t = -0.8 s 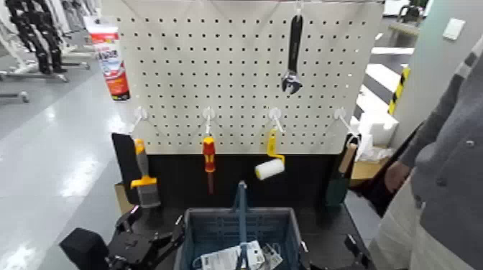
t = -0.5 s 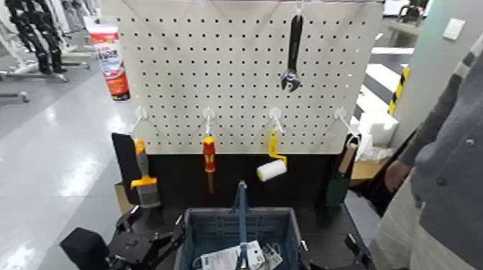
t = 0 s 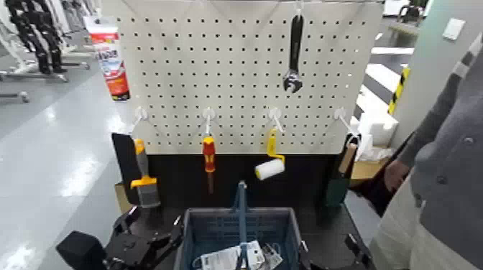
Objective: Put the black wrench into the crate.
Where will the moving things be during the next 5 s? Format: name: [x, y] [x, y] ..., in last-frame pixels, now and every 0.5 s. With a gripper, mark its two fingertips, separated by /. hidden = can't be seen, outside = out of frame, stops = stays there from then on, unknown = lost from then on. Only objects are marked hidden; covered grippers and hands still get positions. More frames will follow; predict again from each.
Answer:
robot's left gripper: [138, 212]/[181, 221] [142, 216]/[184, 226] [147, 218]/[189, 228] [151, 218]/[193, 229] [154, 219]/[196, 230] [157, 219]/[199, 231] [158, 218]/[200, 230] [161, 217]/[203, 228] stops
robot's right gripper: [302, 249]/[348, 240] [305, 240]/[350, 231] [307, 214]/[349, 203] [307, 186]/[346, 174] [304, 157]/[341, 143] [299, 128]/[335, 113] [288, 105]/[323, 90] [281, 83]/[316, 68] [276, 68]/[302, 57] [282, 56]/[286, 54] [285, 53]/[286, 52]

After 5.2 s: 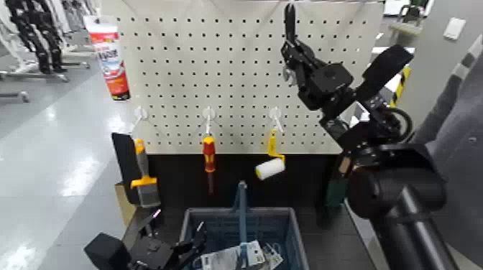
black adjustable wrench: [291, 45] [303, 24] [301, 70] [299, 116] [294, 164] [287, 198] [283, 214] [281, 220] [281, 226] [265, 246] [261, 257]
robot's right gripper: [288, 46]/[289, 45] [299, 22]/[301, 21] [294, 47]/[296, 46] [294, 106]/[295, 105] [290, 165]/[291, 164] [284, 197]/[285, 197] [280, 212]/[281, 212] [278, 221]/[279, 221] [279, 227]/[280, 226] [273, 231]/[292, 226] [273, 229]/[308, 215]

